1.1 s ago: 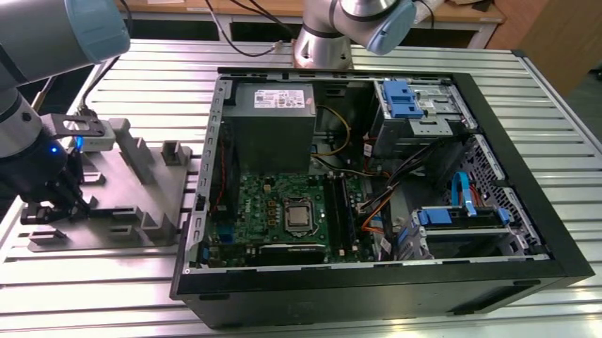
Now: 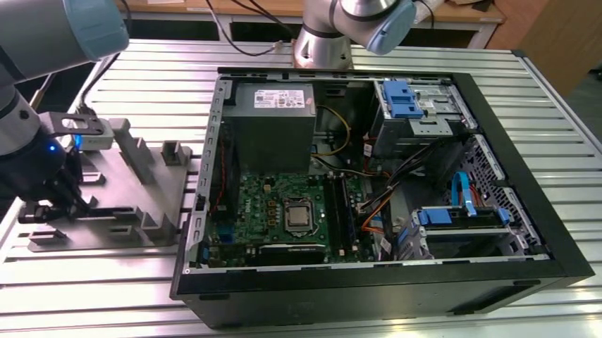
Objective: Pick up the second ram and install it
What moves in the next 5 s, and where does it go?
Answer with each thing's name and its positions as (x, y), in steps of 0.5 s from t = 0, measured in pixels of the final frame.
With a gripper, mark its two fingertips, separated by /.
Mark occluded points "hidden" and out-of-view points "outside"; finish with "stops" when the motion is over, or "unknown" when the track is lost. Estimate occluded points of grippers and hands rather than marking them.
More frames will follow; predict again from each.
RAM stick: (89, 214) (83, 210) (77, 205) (72, 199) (64, 192) (56, 183) (46, 171) (36, 160) (25, 147) (14, 134) (2, 120)
gripper: (85, 215)/(85, 217) (81, 211)/(81, 213) (76, 207)/(76, 208) (71, 201)/(70, 203) (63, 195)/(63, 196) (53, 186)/(53, 187) (41, 174)/(40, 176) (30, 164)/(29, 165) (17, 152)/(16, 154) (4, 139)/(2, 141) outside

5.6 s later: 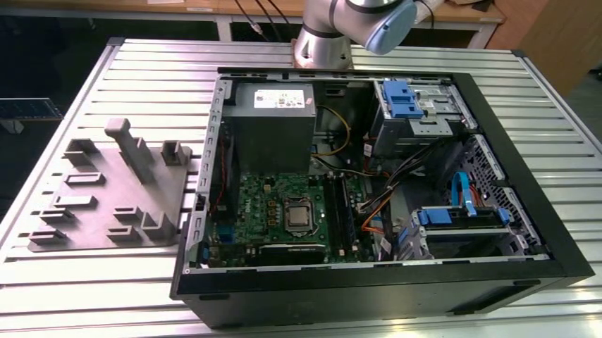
RAM stick: (0, 110) (0, 109) (6, 109) (17, 110) (39, 110) (61, 109) (83, 109) (106, 108) (129, 107) (151, 106) (173, 106)
gripper: outside outside outside (5, 114)/(4, 116) (29, 113)/(28, 115) (52, 113)/(51, 114) (75, 112)/(74, 114) (97, 111)/(97, 113) (120, 110)/(119, 112) (142, 109)/(141, 111) (165, 109)/(165, 111)

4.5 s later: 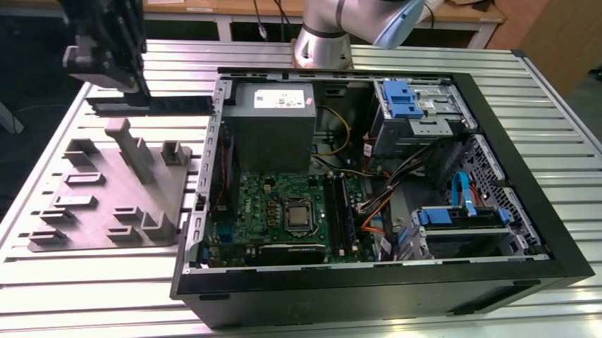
RAM stick: (151, 106) (173, 106) (194, 106) (215, 106) (235, 106) (254, 106) (271, 108) (288, 110) (304, 113) (310, 119) (311, 125)
gripper: (142, 109)/(141, 111) (165, 109)/(165, 111) (186, 109)/(186, 110) (207, 109)/(207, 110) (228, 108)/(227, 110) (248, 108)/(248, 110) (267, 109)/(267, 110) (286, 110)/(287, 112) (298, 115)/(298, 117) (302, 121)/(302, 122) (303, 127)/(303, 128)

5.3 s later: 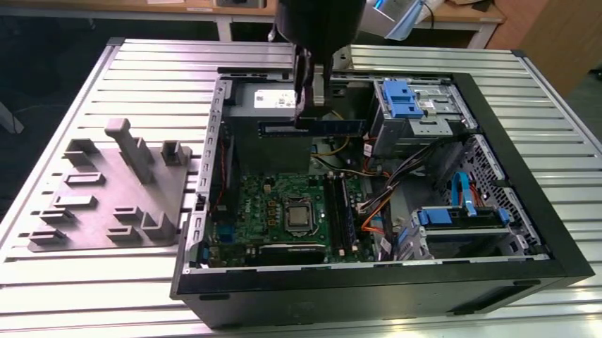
RAM stick: (311, 129) (311, 134) (310, 140) (310, 146) (309, 151) (309, 156) stops
gripper: (303, 131)/(303, 132) (303, 137)/(303, 138) (303, 142)/(303, 144) (303, 148)/(303, 150) (302, 153)/(302, 155) (302, 158)/(302, 160) stops

